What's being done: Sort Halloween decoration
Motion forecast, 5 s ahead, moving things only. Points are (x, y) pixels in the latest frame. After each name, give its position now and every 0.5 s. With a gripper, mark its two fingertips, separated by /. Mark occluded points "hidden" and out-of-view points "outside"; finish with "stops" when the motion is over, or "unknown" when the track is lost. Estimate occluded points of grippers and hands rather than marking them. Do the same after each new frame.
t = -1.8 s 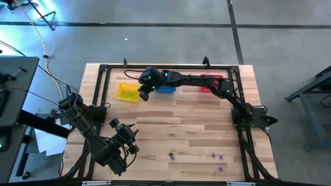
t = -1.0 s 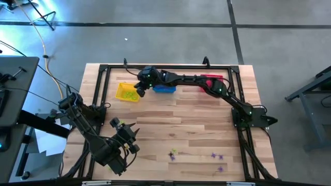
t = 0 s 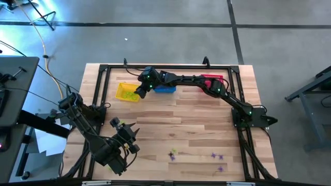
robot's left gripper: (136, 123)/(139, 128) (135, 125)/(139, 129) (138, 128)/(141, 132) (139, 129)/(142, 133) (141, 127)/(144, 131) (142, 124)/(145, 129) stops
robot's right gripper: (135, 93)/(136, 90) (151, 96)/(152, 93) (178, 131)/(179, 127) (202, 157)/(202, 153) (213, 161)/(213, 157) (214, 157)/(214, 153) (216, 157)/(217, 153) (215, 159)/(215, 155) (212, 158)/(212, 156) (209, 156)/(209, 156) (206, 134)/(206, 134)

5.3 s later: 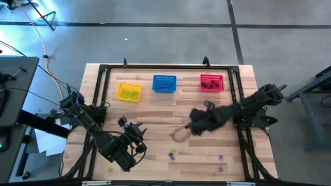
robot's right gripper: (197, 116)/(197, 116) (170, 92)/(170, 92) (164, 83)/(164, 83) (166, 81)/(166, 81) (164, 84)/(167, 81) (177, 92)/(179, 89) (201, 139)/(203, 136) (215, 159)/(218, 156) (218, 161)/(220, 158) (221, 161)/(223, 158) (222, 158)/(223, 155)

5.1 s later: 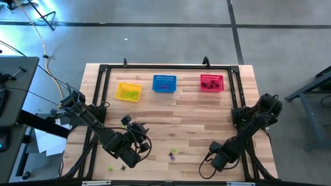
robot's left gripper: (146, 124)/(149, 128) (146, 124)/(149, 128) (146, 124)/(149, 128) (146, 123)/(149, 128) (146, 123)/(149, 127) (147, 119)/(150, 124) stops
robot's right gripper: (222, 157)/(223, 155) (223, 156)/(223, 156) (221, 150)/(221, 150) (218, 126)/(218, 126) (206, 105)/(206, 105) (185, 86)/(185, 86) (172, 84)/(172, 84) (170, 85)/(170, 85) (168, 87)/(170, 85) (167, 90)/(169, 88) (185, 122)/(187, 119)

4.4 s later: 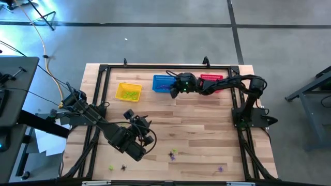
robot's left gripper: (148, 116)/(151, 120) (148, 117)/(151, 121) (148, 117)/(151, 122) (148, 119)/(151, 123) (148, 121)/(151, 126) stops
robot's right gripper: (167, 88)/(170, 86) (180, 113)/(182, 110) (198, 154)/(200, 151) (216, 171)/(219, 169) (217, 172)/(221, 169) (218, 175)/(222, 172) (220, 170)/(224, 167) (219, 174)/(223, 170) (221, 172)/(222, 170) (222, 170)/(222, 170) (221, 166)/(221, 166)

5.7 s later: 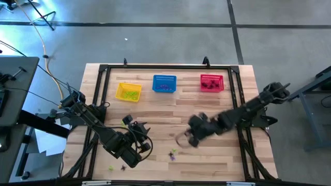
robot's left gripper: (147, 123)/(150, 127) (147, 123)/(150, 127) (148, 118)/(151, 123) (148, 118)/(151, 122) (148, 118)/(151, 122) (147, 121)/(150, 126) (130, 127)/(133, 131) (121, 125)/(123, 128) (121, 126)/(123, 130) (123, 130)/(125, 134) (120, 127)/(122, 131)
robot's right gripper: (187, 131)/(187, 131) (173, 95)/(173, 95) (168, 83)/(168, 83) (168, 83)/(168, 83) (166, 84)/(168, 82) (180, 108)/(182, 105) (191, 138)/(192, 133) (198, 150)/(200, 146) (200, 153)/(201, 148) stops

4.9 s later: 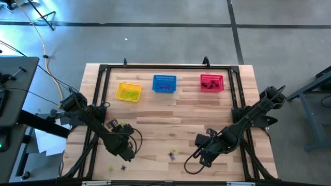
robot's left gripper: (122, 129)/(125, 133) (118, 125)/(120, 129) (119, 125)/(122, 128) (119, 124)/(125, 128) (121, 124)/(126, 126) (123, 124)/(127, 124) (125, 125)/(125, 125) (124, 125)/(124, 125) (127, 120)/(127, 120) (127, 105)/(127, 105) (128, 88)/(128, 88)

